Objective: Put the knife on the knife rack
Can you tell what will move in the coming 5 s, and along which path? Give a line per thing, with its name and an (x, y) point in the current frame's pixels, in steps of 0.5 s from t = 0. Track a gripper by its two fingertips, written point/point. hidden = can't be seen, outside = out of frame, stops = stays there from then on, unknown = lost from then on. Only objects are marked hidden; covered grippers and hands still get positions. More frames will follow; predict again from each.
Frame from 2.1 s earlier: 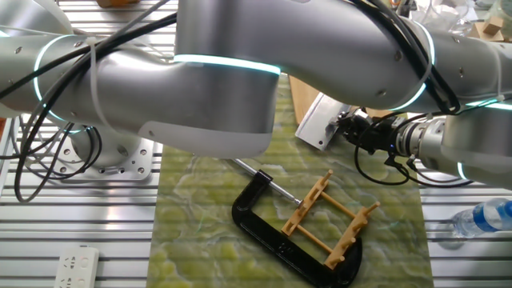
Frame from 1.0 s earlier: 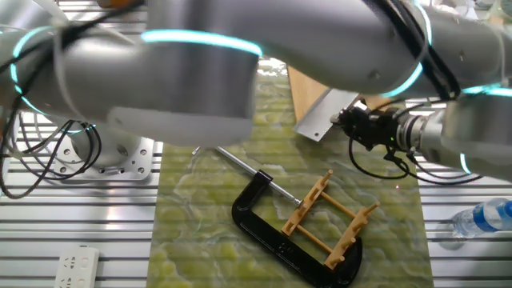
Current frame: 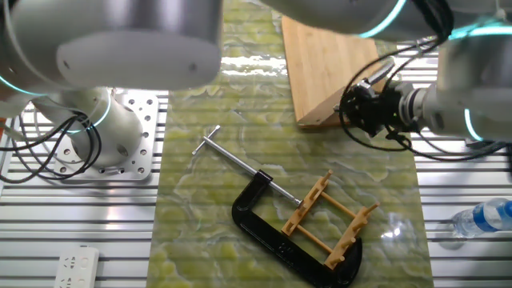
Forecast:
steel cleaver knife: (345, 97) (349, 98) (354, 99) (356, 98) (358, 97) (365, 98) stops
gripper: (337, 108)/(337, 108) (342, 104)/(342, 104) (343, 103)/(343, 103) (344, 102)/(344, 102) (347, 99)/(347, 99) (349, 95)/(349, 95) stops

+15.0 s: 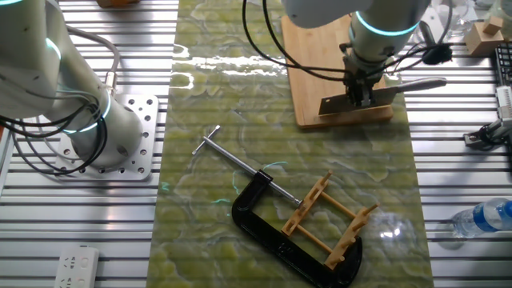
steel cleaver knife: (375, 95) (375, 95) (375, 93) (380, 91) (378, 90) (376, 101) (375, 110) (373, 114) (376, 115) (382, 124) (383, 132)
gripper: (349, 98)/(350, 100) (349, 98)/(350, 99) (353, 98)/(353, 99) (360, 100)/(360, 100) (359, 105)/(359, 105) (363, 119)/(363, 120) (372, 130)/(372, 130) (374, 133)/(374, 133) (374, 133)/(374, 133) (378, 142)/(378, 142) (382, 154)/(382, 154)

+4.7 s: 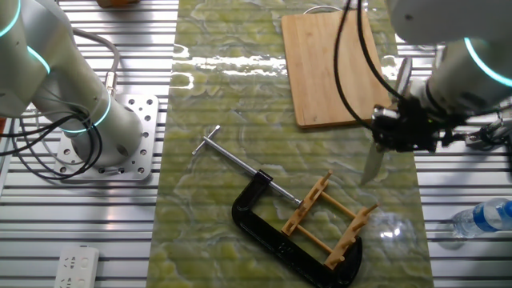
steel cleaver knife: (385, 127) (382, 135) (372, 145) (364, 156) (357, 164) (350, 170) (343, 176) (342, 177) (341, 178) (339, 180) (335, 183)
gripper: (381, 148)/(381, 148) (382, 157)/(382, 157) (381, 164)/(381, 164) (379, 174)/(380, 174) (383, 186)/(383, 186) (373, 190)/(373, 190) (366, 195)/(367, 194) (368, 193)/(368, 192) (363, 196)/(364, 195) (363, 197)/(363, 197) (359, 198)/(359, 198)

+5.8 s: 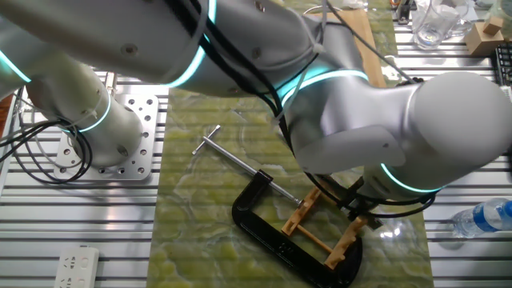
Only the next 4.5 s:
gripper: (354, 200)/(355, 200) (350, 203)/(359, 195) (347, 190)/(362, 181) (350, 172)/(357, 171) (355, 158)/(355, 158) (363, 142)/(363, 142) (371, 129)/(371, 129) (375, 124)/(375, 124) stops

